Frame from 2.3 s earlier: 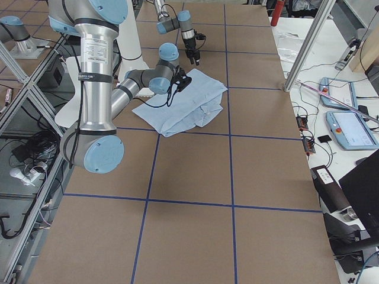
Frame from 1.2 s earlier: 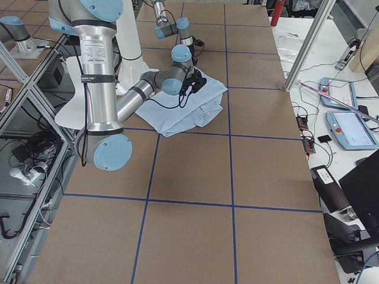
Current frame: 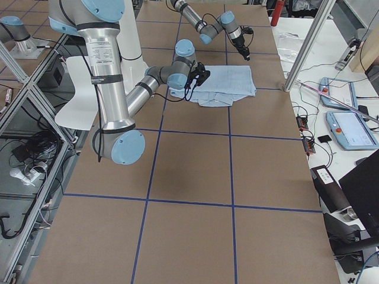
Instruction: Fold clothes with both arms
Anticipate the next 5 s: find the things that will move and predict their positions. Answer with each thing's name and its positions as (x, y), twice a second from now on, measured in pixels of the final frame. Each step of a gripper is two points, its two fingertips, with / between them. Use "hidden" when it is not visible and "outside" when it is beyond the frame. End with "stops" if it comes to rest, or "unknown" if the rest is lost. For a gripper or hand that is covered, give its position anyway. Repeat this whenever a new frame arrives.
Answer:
robot's left gripper: (246, 60)/(248, 61) (232, 48)/(235, 49) (226, 42)/(228, 43) (226, 42)/(228, 43) stops
robot's right gripper: (200, 77)/(190, 88) (193, 81)/(186, 92) (184, 83)/(184, 92) (176, 84)/(180, 91) (177, 88)/(181, 94) (181, 95)/(185, 101) (177, 102)/(181, 109) (179, 95)/(179, 103) (181, 86)/(172, 95) (182, 88)/(171, 94) (179, 88)/(169, 94)

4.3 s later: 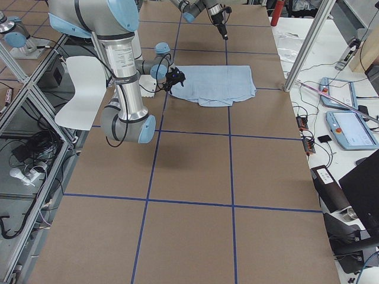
robot's left gripper: (225, 40)/(227, 41) (225, 39)/(227, 40) (225, 39)/(227, 40) (225, 39)/(227, 40) (216, 42)/(219, 42) (191, 55)/(195, 56) (177, 64)/(180, 65) (170, 67)/(173, 68) (169, 68)/(171, 69) (169, 68)/(170, 69) (169, 64)/(169, 64)
robot's right gripper: (182, 87)/(172, 94) (180, 88)/(170, 94) (178, 89)/(169, 94) (174, 92)/(174, 92) (173, 91)/(173, 91) (171, 91)/(171, 91) (171, 91)/(170, 92) (170, 91)/(170, 91) (171, 91)/(170, 91) (171, 90)/(170, 90) (171, 87)/(171, 87)

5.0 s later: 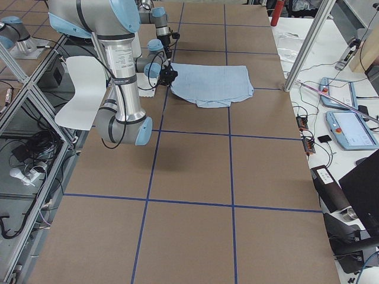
light blue shirt: (211, 85) (213, 84) (215, 83) (218, 84) (222, 85) stops
robot's left gripper: (169, 65)/(169, 65) (173, 46)/(173, 46) (197, 42)/(197, 42) (218, 45)/(218, 45) (232, 54)/(232, 54) (243, 54)/(246, 54) (243, 49)/(249, 50) (237, 40)/(238, 43) (232, 17)/(230, 22) (225, 1)/(220, 6) outside/(223, 4)
robot's right gripper: (171, 87)/(171, 88) (172, 76)/(172, 77) (193, 69)/(193, 70) (220, 71)/(220, 72) (236, 83)/(236, 83) (256, 81)/(251, 87) (264, 83)/(257, 93) (265, 112)/(263, 125) (258, 149)/(260, 166) (243, 175)/(246, 195) (242, 163)/(246, 182)

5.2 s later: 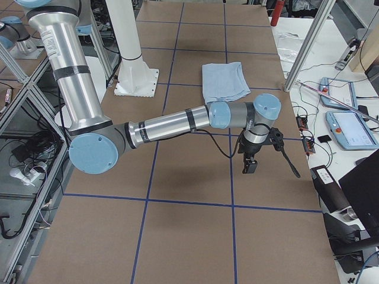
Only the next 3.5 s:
robot's right gripper: (240, 154)/(245, 173) (234, 151)/(239, 169) (232, 147)/(238, 164) (232, 143)/(239, 160) stops

